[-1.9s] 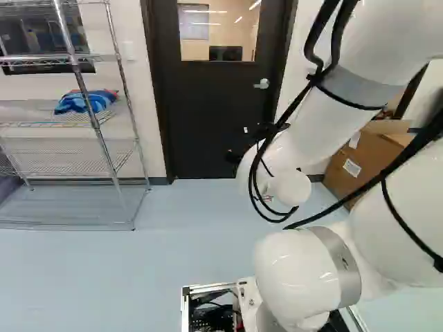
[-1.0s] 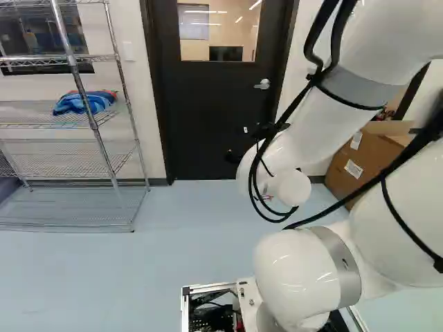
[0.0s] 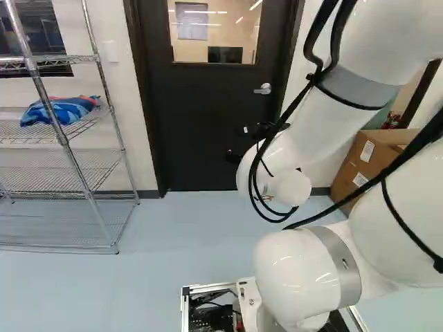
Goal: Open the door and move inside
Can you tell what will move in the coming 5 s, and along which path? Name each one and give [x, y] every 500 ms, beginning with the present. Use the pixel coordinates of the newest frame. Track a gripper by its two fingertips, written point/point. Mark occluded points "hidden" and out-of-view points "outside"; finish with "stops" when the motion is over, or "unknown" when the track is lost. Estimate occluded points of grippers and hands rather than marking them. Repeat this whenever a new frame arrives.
dark door with window: [215, 89] [215, 92] [204, 96] [191, 100] [187, 105] stops
robot's right gripper: [229, 150]/[259, 149] [229, 150]/[259, 149] [229, 150]/[259, 149] [229, 150]/[259, 149] [229, 150]/[259, 149] [229, 150]/[259, 149] [228, 140]/[258, 139] [227, 129]/[256, 128] [227, 119]/[256, 119] [227, 110]/[256, 110] [227, 101]/[256, 101]

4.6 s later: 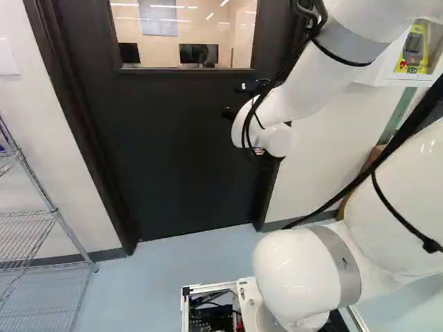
robot's right gripper: [227, 108]/[256, 108] [227, 100]/[256, 100] [227, 99]/[256, 99] [228, 99]/[256, 100] [227, 107]/[255, 107] [227, 115]/[254, 115] [226, 122]/[253, 122] [227, 125]/[254, 125] [232, 122]/[260, 122] [232, 115]/[261, 115] [233, 106]/[263, 107]

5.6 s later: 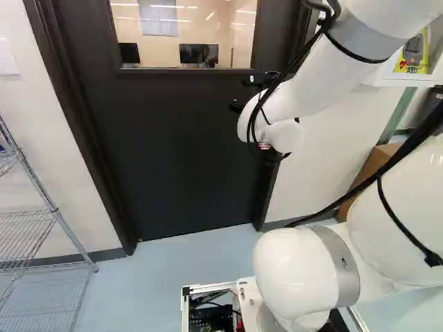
dark door with window: [186, 107] [186, 107] [186, 107] [186, 107] [185, 106] [184, 105] [184, 105] [184, 105] [181, 104] [178, 103] [175, 102]
robot's right gripper: [234, 100]/[264, 101] [236, 98]/[265, 99] [236, 98]/[263, 98] [234, 105]/[261, 105] [234, 112]/[260, 112] [233, 118]/[259, 118] [238, 117]/[264, 120] [241, 114]/[266, 121] [235, 112]/[258, 118] [227, 109]/[250, 115] [222, 107]/[243, 113]

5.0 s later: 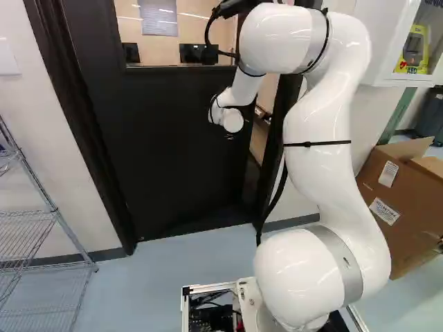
dark door with window: [175, 102] [173, 101] [172, 100] [172, 100] [172, 100] [172, 100] [171, 100] [164, 99] [158, 98] [154, 98] [154, 98]
robot's right gripper: [222, 107]/[243, 113] [218, 105]/[239, 111] [217, 105]/[238, 110] [214, 108]/[236, 112] [202, 115]/[225, 115] [191, 118]/[213, 114] [183, 116]/[205, 112] [177, 114]/[198, 110] [179, 114]/[200, 110] [186, 116]/[207, 113] [194, 118]/[216, 115]

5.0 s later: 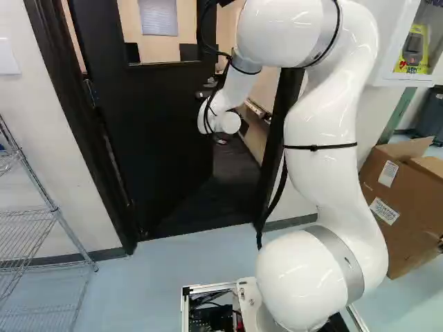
dark door with window: [154, 98] [154, 98] [154, 98] [154, 98] [154, 98] [154, 98] [156, 98] [160, 98] [179, 98] [196, 100] [204, 102]
robot's right gripper: [194, 118]/[216, 115] [202, 120]/[226, 119] [208, 123]/[233, 122] [214, 127]/[240, 126] [220, 130]/[246, 128] [224, 132]/[252, 130] stops

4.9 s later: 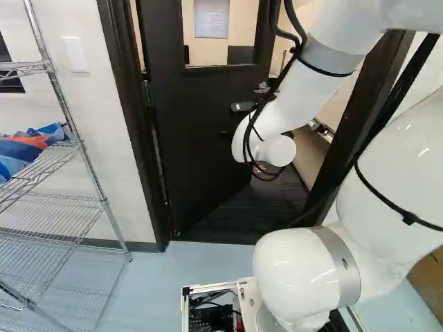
dark door with window: [204, 102] [203, 106] [204, 109] [207, 112] [210, 114] [210, 115] [210, 115] [210, 115] [210, 115] [204, 115] [197, 115]
robot's right gripper: [224, 132]/[252, 130] [224, 132]/[252, 130] [224, 132]/[252, 130] [224, 132]/[252, 130] [224, 132]/[252, 130] [224, 132]/[251, 129] [228, 130]/[256, 130] [231, 127]/[258, 132] [229, 125]/[255, 132] [220, 123]/[246, 129] [211, 121]/[237, 127]

